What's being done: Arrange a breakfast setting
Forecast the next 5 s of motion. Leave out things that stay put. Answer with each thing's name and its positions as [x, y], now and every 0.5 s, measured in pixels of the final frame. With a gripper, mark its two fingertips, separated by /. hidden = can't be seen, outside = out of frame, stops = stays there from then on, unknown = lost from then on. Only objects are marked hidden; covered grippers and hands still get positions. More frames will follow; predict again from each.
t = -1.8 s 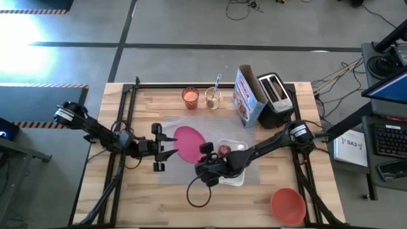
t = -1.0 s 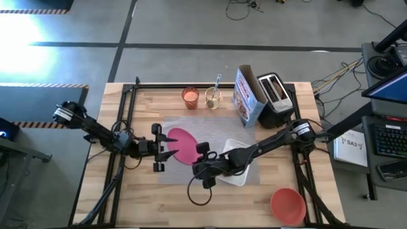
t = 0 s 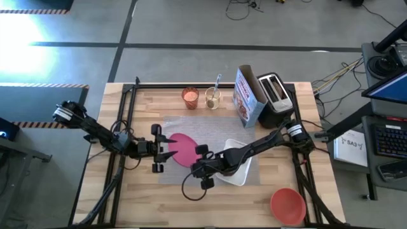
orange-red bowl: [288, 206] [288, 206] [288, 206] [288, 206] [288, 206] [288, 206] [288, 206] [288, 206] [288, 206] [286, 203] [279, 194]
robot's right gripper: [193, 166]/[193, 166] [193, 168]/[193, 168] [194, 170]/[193, 167] [201, 167]/[201, 162] [234, 179]/[235, 176] [259, 195]/[260, 192] [267, 203]/[270, 201] [268, 206]/[272, 204] [268, 207]/[272, 205] [269, 206]/[271, 205] [270, 212]/[270, 212]

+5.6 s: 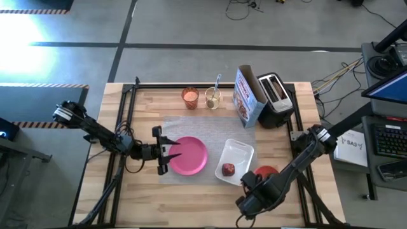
orange-red bowl: [266, 183] [240, 146] [214, 118] [214, 122] [217, 130] [219, 130] [219, 132] [221, 138] [222, 144] [222, 147] [222, 150]
white plastic tray: [234, 162] [234, 162] [234, 162] [234, 162] [234, 162] [236, 163] [237, 165] [240, 168] [243, 171] [244, 173] [245, 174]
dark red fruit: [228, 169] [228, 169] [228, 169] [228, 169] [228, 169] [229, 170] [229, 170] [231, 172] [233, 174] [234, 176] [235, 177]
robot's right gripper: [254, 195]/[254, 195] [232, 162]/[232, 162] [210, 134]/[210, 134] [210, 137]/[210, 137] [213, 144]/[213, 144] [216, 145]/[216, 145] [217, 147]/[217, 147] [221, 153]/[221, 153] [223, 166]/[224, 163] [229, 163]/[230, 159] [243, 154]/[245, 150]

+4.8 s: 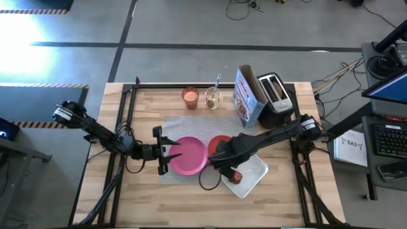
white plastic tray: [245, 174] [245, 174] [246, 173] [247, 172] [247, 172] [250, 171] [251, 170] [251, 170] [253, 168] stops
dark red fruit: [235, 177] [235, 177] [236, 174] [237, 173] [237, 173] [238, 171] [240, 169] [240, 169] [241, 166] stops
robot's right gripper: [233, 158]/[235, 155] [251, 154]/[253, 151] [251, 156]/[253, 153] [251, 156]/[254, 153] [252, 155]/[254, 152] [254, 153]/[257, 150] [255, 154]/[257, 151] [251, 151]/[253, 147] [255, 146]/[256, 143] [256, 146]/[257, 143] [261, 145]/[261, 142]

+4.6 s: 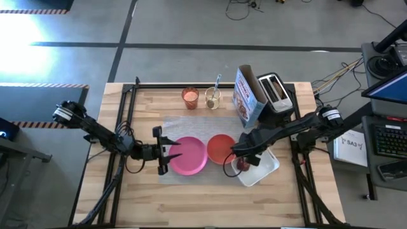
white plastic tray: [255, 166] [255, 166] [257, 165] [258, 174] [268, 196] [276, 199] [283, 203] [280, 206] [274, 209] [270, 208] [265, 202]
dark red fruit: [244, 164] [244, 164] [245, 163] [245, 169] [254, 191] [264, 201] [274, 210] [269, 214] [261, 217] [259, 221] [254, 212]
robot's right gripper: [257, 146]/[258, 143] [261, 145]/[261, 142] [266, 146]/[266, 146] [274, 159]/[274, 159] [286, 180]/[286, 180] [295, 182]/[295, 182] [290, 177]/[290, 177] [290, 178]/[290, 178] [286, 188]/[286, 188] [279, 185]/[279, 185] [276, 179]/[276, 176]

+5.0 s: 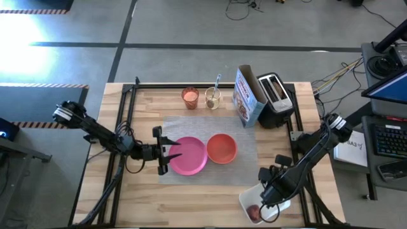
white plastic tray: [265, 202] [265, 202] [265, 202] [265, 202] [266, 201] [284, 205] [291, 203] stops
dark red fruit: [254, 212] [255, 213] [255, 213] [255, 212] [256, 212] [278, 217] [284, 210] [285, 213] stops
robot's right gripper: [276, 179]/[276, 176] [281, 187]/[284, 183] [280, 187]/[284, 183] [279, 188]/[282, 185] [280, 186]/[282, 183] [284, 181]/[284, 181] [285, 180]/[285, 180] [284, 185]/[284, 185] stops

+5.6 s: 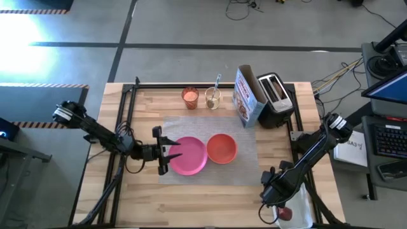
robot's right gripper: [283, 192]/[284, 186] [283, 192]/[286, 187] [284, 187]/[287, 183] [280, 190]/[283, 184] [283, 192]/[286, 184] [278, 186]/[278, 177] [281, 193]/[282, 184] [277, 190]/[279, 181] [280, 176]/[284, 168] [279, 178]/[284, 170] [252, 152]/[260, 147]

